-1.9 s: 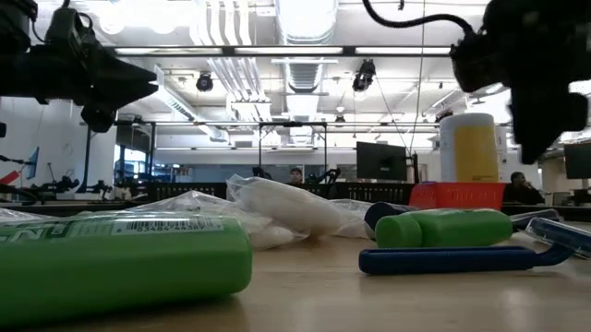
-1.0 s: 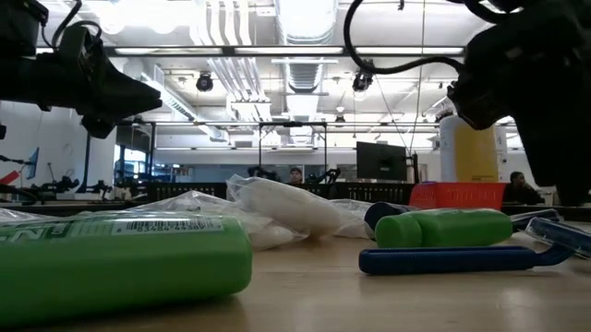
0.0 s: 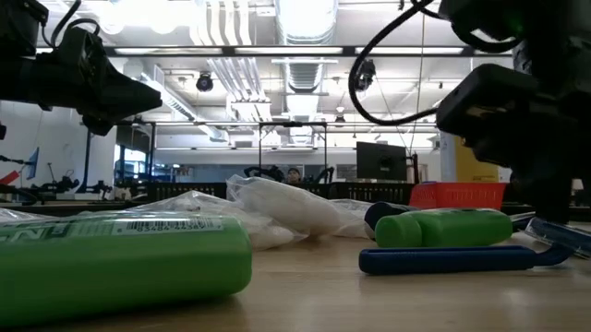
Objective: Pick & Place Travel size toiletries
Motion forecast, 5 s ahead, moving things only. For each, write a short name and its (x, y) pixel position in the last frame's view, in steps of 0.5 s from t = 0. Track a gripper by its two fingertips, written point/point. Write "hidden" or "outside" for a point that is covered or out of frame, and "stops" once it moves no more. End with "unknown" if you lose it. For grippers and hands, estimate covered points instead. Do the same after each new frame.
blue disposable razor: (533, 222) (533, 222) (541, 224) (549, 227) (539, 216) (467, 158) (400, 118) (402, 124) (398, 125) (389, 125) (380, 125)
robot's left gripper: (160, 114)/(159, 108) (160, 114)/(160, 108) (160, 114)/(160, 108) (160, 114)/(160, 108) (162, 101)/(161, 94) (164, 95)/(160, 86) (198, 97)/(195, 91) (249, 98)/(248, 104) (260, 79)/(260, 96) (296, 94)/(296, 130) (315, 73)/(321, 100)
robot's right gripper: (559, 234)/outside (546, 255)/outside (586, 263)/outside outside (565, 242)/(567, 242) (472, 161)/(473, 162) (406, 126)/(407, 128) (406, 131)/(407, 132) (403, 131)/(404, 133) (377, 116)/(378, 119) (383, 130)/(385, 133)

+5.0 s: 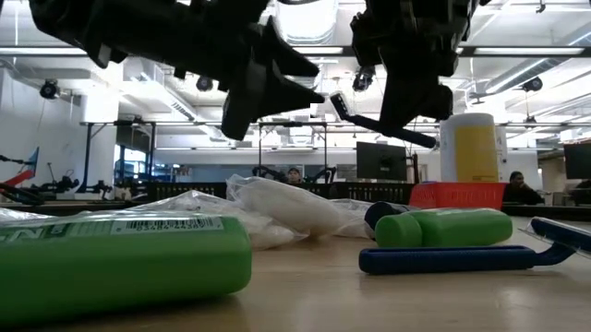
blue disposable razor: (380, 125) (373, 120) (368, 117) (369, 118) (371, 120) (363, 117) (326, 90) (287, 45) (279, 23) stops
robot's left gripper: (315, 73)/(321, 100) (325, 70)/(330, 95) (328, 78)/(331, 103) (325, 85)/(328, 111) (313, 89)/(317, 117) (257, 127)/(262, 148) (285, 101)/(282, 86) (290, 74)/(286, 55) (293, 53)/(288, 29) (295, 47)/(290, 26) (295, 39)/(294, 35)
robot's right gripper: (383, 130)/(385, 133) (377, 126)/(378, 129) (372, 123)/(373, 126) (371, 122)/(372, 125) (375, 126)/(376, 129) (370, 126)/(372, 129) (326, 98)/(328, 101) (286, 51)/(287, 54) (278, 31)/(280, 34) (274, 20)/(275, 23) (274, 21)/(276, 25)

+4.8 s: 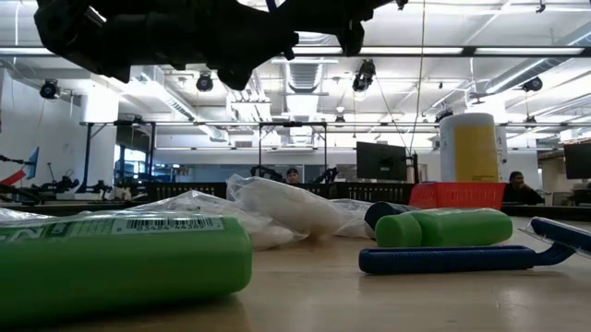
blue disposable razor: (277, 17) (278, 22) (281, 42) (278, 82) (278, 113) (282, 136) (282, 150) (276, 151) (271, 154) stops
robot's left gripper: (295, 39)/(293, 28) (295, 42)/(294, 39) (296, 62)/(296, 60) (289, 107)/(289, 104) (287, 159)/(288, 156) (296, 173)/(298, 169) (278, 179)/(281, 176) (271, 156)/(274, 154) (262, 176)/(266, 174) stops
robot's right gripper: (274, 21)/(276, 25) (275, 23)/(276, 27) (274, 18)/(280, 34) (304, 24)/(319, 48) (347, 57)/(365, 78) (358, 74)/(378, 96) (358, 74)/(378, 95) (360, 76)/(377, 93) (375, 71)/(390, 79) (400, 2)/(400, 19) (433, 45)/(430, 57)

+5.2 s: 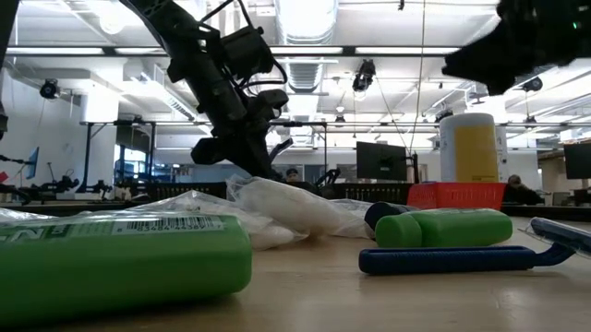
blue disposable razor: (272, 158) (272, 158) (272, 157) (272, 157) (270, 159) (268, 160) (269, 167) (268, 176) hidden hidden hidden
robot's left gripper: (265, 177)/(268, 175) (264, 177)/(268, 175) (265, 178)/(268, 175) (266, 177)/(270, 174) (261, 178)/(265, 176) (259, 171)/(263, 169) (270, 185)/(274, 184) (263, 201)/(267, 200) (264, 200)/(269, 200) (263, 200)/(271, 200) (271, 199)/(279, 198)
robot's right gripper: (445, 63)/(442, 72) (451, 88)/(451, 93) (452, 97)/(451, 100) (451, 98)/(451, 99) (452, 97)/(451, 100) (452, 96)/(451, 101) stops

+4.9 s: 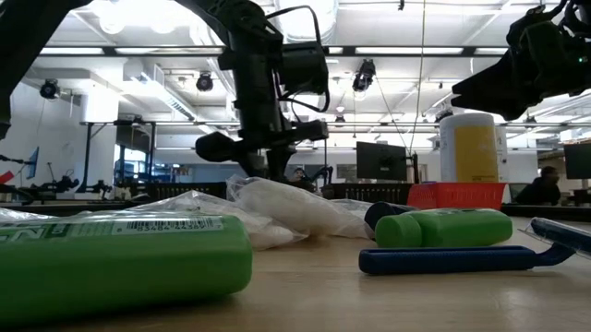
robot's left gripper: (267, 200)/(276, 199) (278, 190)/(286, 188) (268, 165)/(275, 164) (251, 154)/(257, 153) (224, 158)/(229, 155) (232, 152)/(236, 150) (240, 146)/(242, 142) (246, 133)/(245, 130) (309, 139)/(308, 135) (330, 134)/(330, 129) (325, 140)/(325, 135)

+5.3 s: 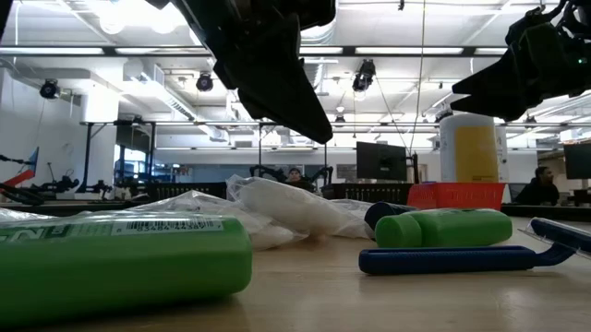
green travel bottle: (444, 229) (444, 229) (444, 229) (444, 229) (444, 229) (444, 229) (444, 229) (444, 229) (442, 229) (431, 229) (431, 231)
robot's left gripper: (325, 140)/(325, 135) (325, 139)/(325, 134) (325, 139)/(325, 134) (325, 139)/(325, 135) (321, 142)/(321, 138) (271, 177)/(268, 176) (258, 190)/(255, 190) (260, 140)/(255, 138) (230, 118)/(225, 116) (201, 100)/(196, 96) (198, 100)/(194, 97)
robot's right gripper: (452, 92)/(450, 107) (452, 90)/(450, 106) (450, 65)/(447, 95) (446, 58)/(443, 94) (435, 77)/(422, 119) (446, 134)/(412, 161) (524, 127)/(447, 172) (533, 174)/(469, 200) (525, 159)/(458, 184) (524, 191)/(463, 206) (561, 208)/(477, 217)

